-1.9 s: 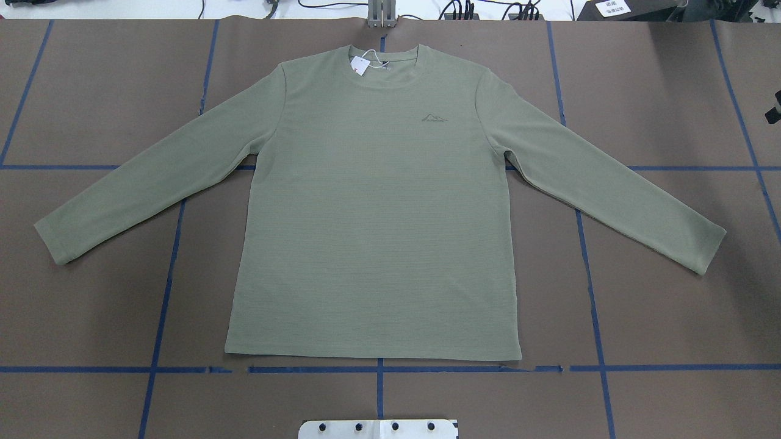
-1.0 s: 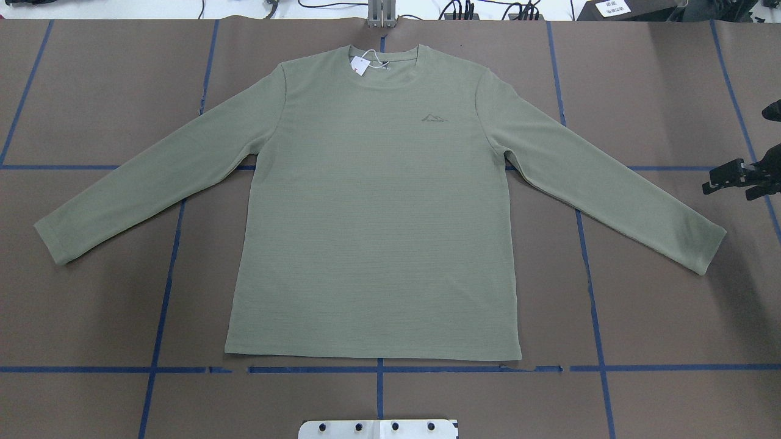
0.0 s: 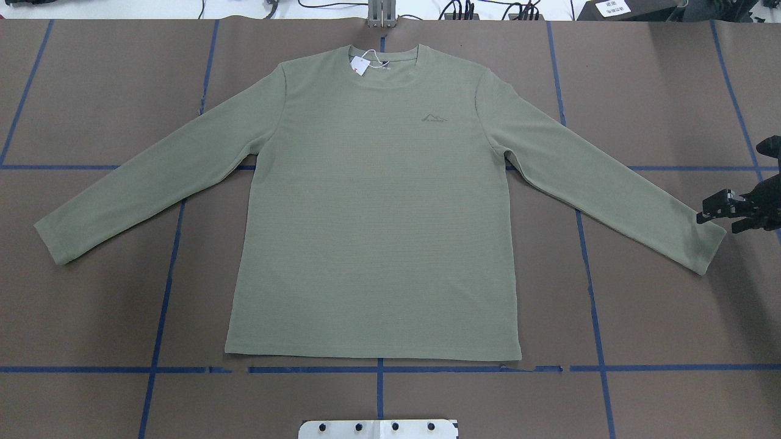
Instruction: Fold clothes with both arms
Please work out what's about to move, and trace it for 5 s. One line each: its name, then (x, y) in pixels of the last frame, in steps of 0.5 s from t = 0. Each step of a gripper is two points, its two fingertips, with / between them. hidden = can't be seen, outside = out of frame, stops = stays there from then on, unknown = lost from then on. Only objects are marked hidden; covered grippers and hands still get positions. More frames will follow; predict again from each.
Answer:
green long-sleeved shirt: (379, 202) (379, 202) (379, 202) (377, 202) (363, 204) (349, 206) stops
robot's left gripper: outside outside outside outside outside outside outside outside outside/(17, 156) (4, 190)/(39, 196) (20, 211)/(51, 218)
robot's right gripper: (699, 220)/(732, 229) (703, 226)/(730, 233) (714, 232)/(717, 233) (678, 209)/(679, 209) (512, 132)/(513, 133) (324, 98)/(325, 99) (256, 134)/(258, 135) (229, 136)/(251, 147) (242, 111)/(288, 137) (356, 94)/(397, 122) (395, 91)/(434, 120)

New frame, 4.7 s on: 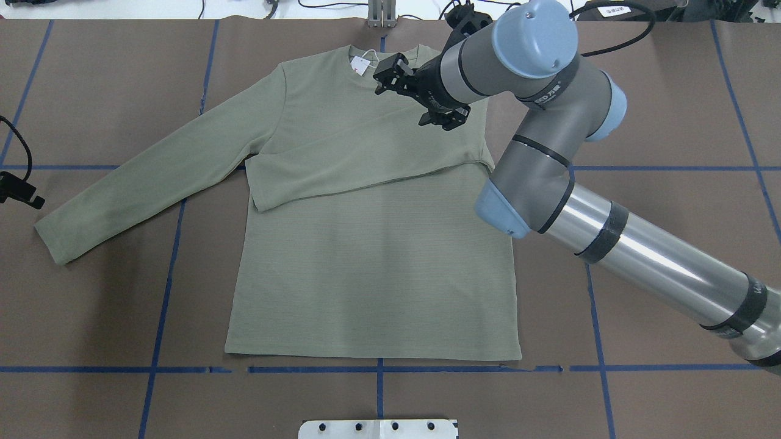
green long-sleeved shirt: (344, 207) (344, 207) (344, 207) (344, 207) (346, 207) (357, 207) (369, 208) (376, 210) stops
robot's left gripper: (8, 199)/(42, 205) (25, 216)/(55, 222) (29, 223)/(55, 229) (38, 228)/(49, 230) (54, 234)/(55, 234) (108, 196)/(109, 195) (256, 105)/(257, 105) (437, 101)/(438, 100) (484, 132)/(493, 129) (446, 135)/(483, 116) (327, 161)/(357, 146)
robot's right gripper: (379, 91)/(419, 119) (401, 94)/(440, 122) (408, 100)/(447, 127) (406, 100)/(445, 127) (413, 100)/(452, 127) (517, 98)/(556, 120) (640, 89)/(678, 108) (675, 99)/(714, 115) (677, 100)/(715, 117) (634, 107)/(672, 128) (546, 168)/(581, 196)

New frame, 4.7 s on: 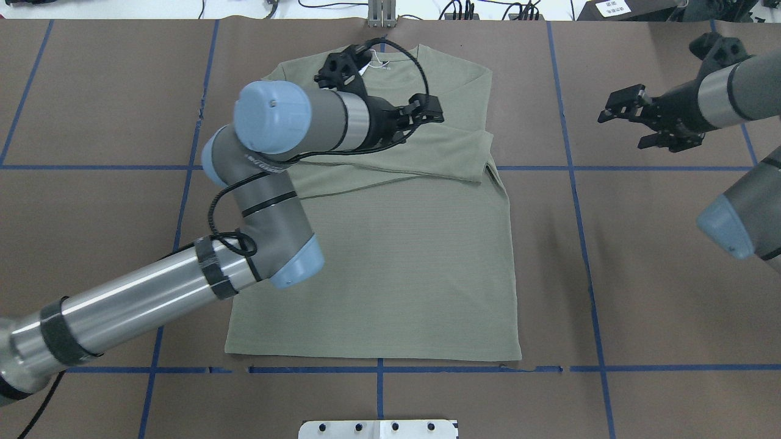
robot's left gripper: (400, 138)/(435, 120) (303, 174)/(333, 162) (265, 200)/(295, 191) (259, 204)/(292, 194) (259, 204)/(292, 194) (259, 204)/(292, 193) (259, 204)/(292, 193) (260, 205)/(292, 193) (248, 233)/(280, 215) (223, 297)/(262, 279) (215, 333)/(253, 318)
robot's right gripper: (598, 121)/(635, 145) (526, 206)/(563, 234) (495, 304)/(534, 332) (499, 333)/(537, 359) (500, 337)/(537, 362) (500, 341)/(532, 362) (504, 344)/(527, 359) (514, 351)/(515, 352) (511, 352)/(512, 352) (509, 347)/(510, 348) (509, 344)/(510, 345)

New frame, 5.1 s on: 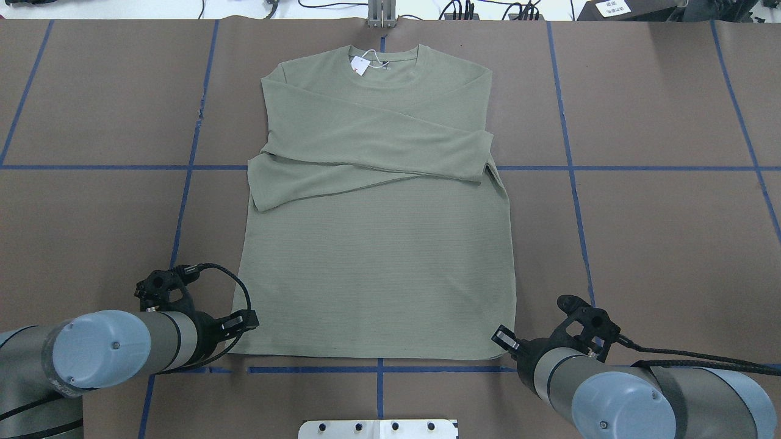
green long-sleeved shirt: (376, 210) (376, 210) (376, 210) (376, 210) (376, 214) (378, 232) (381, 240) (379, 214) (376, 172) (373, 160) (374, 152)
robot's left gripper: (215, 337)/(252, 322) (219, 343)/(250, 331) (220, 346)/(247, 336) (231, 346)/(239, 343) (238, 355)/(239, 354) (246, 396)/(247, 395) (240, 385)/(242, 384) (237, 288)/(238, 287) (236, 186)/(237, 185) (242, 131)/(243, 130) (243, 102)/(244, 102)
robot's right gripper: (509, 343)/(510, 344) (509, 343)/(510, 344) (506, 342)/(507, 343) (504, 342)/(505, 342) (503, 341)/(504, 342) (522, 365)/(523, 366) (541, 357)/(542, 358) (527, 292)/(528, 293) (505, 173)/(506, 174) (492, 105)/(493, 106) (490, 78)/(491, 79)

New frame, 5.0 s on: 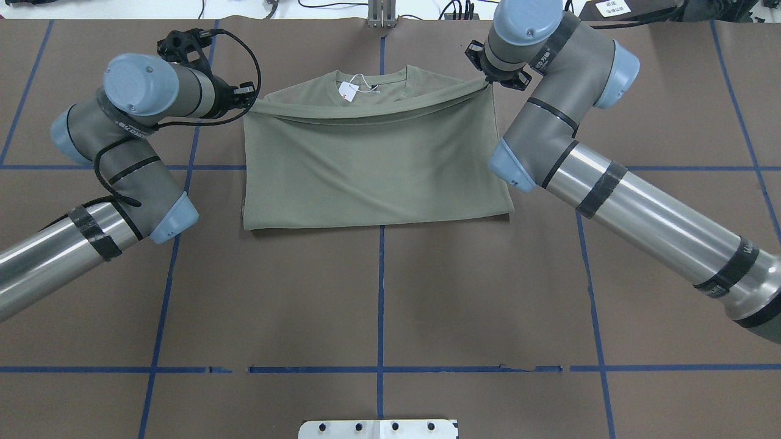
green long-sleeved shirt: (373, 152) (375, 149) (375, 149) (375, 149) (375, 149) (375, 149) (375, 149) (379, 155) (385, 164) (423, 224) (453, 275)
robot's left gripper: (244, 104)/(245, 104) (247, 94)/(248, 94) (247, 95)/(249, 94) (243, 94)/(261, 89) (239, 107)/(259, 101) (240, 115)/(260, 109) (239, 115)/(259, 109) (238, 114)/(258, 109) (240, 111)/(260, 105) (246, 125)/(268, 111) (262, 162)/(287, 143)
robot's right gripper: (490, 79)/(491, 79) (491, 76)/(493, 77) (486, 74)/(488, 76) (472, 65)/(493, 79) (497, 125)/(519, 142) (495, 171)/(517, 190) (494, 184)/(515, 202) (501, 192)/(513, 202) (517, 218)/(518, 218) (534, 331)/(535, 331) (537, 421)/(548, 427)

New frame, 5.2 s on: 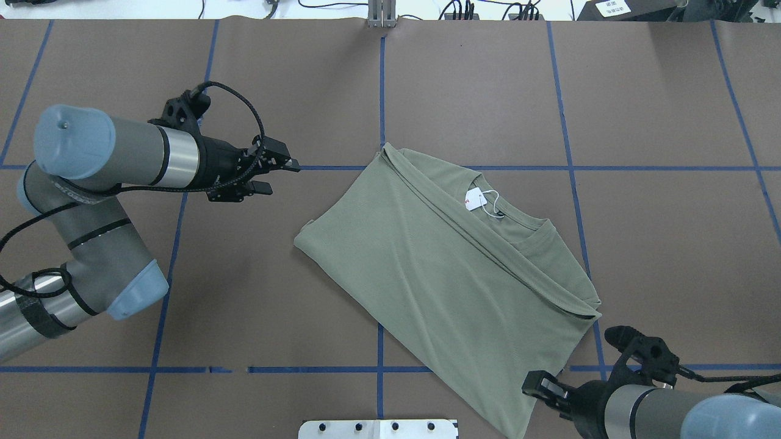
green long-sleeved shirt: (453, 279) (453, 279) (453, 279) (453, 279) (453, 279) (436, 269) (398, 232) (382, 203) (377, 194) stops
robot's left gripper: (271, 187)/(297, 167) (287, 241)/(312, 225) (293, 252)/(312, 241) (296, 253)/(310, 244) (299, 251)/(312, 244) (293, 222)/(295, 221) (297, 125)/(299, 124) (317, 77)/(318, 76) (292, 79)/(311, 70) (272, 101)/(292, 92) (267, 105)/(287, 96)
robot's right gripper: (529, 393)/(558, 412) (521, 312)/(563, 345) (515, 300)/(556, 333) (515, 300)/(555, 333) (514, 300)/(555, 333) (514, 299)/(554, 333) (493, 295)/(532, 328) (478, 287)/(516, 320) (458, 280)/(497, 310) (422, 293)/(469, 307) (418, 294)/(467, 292)

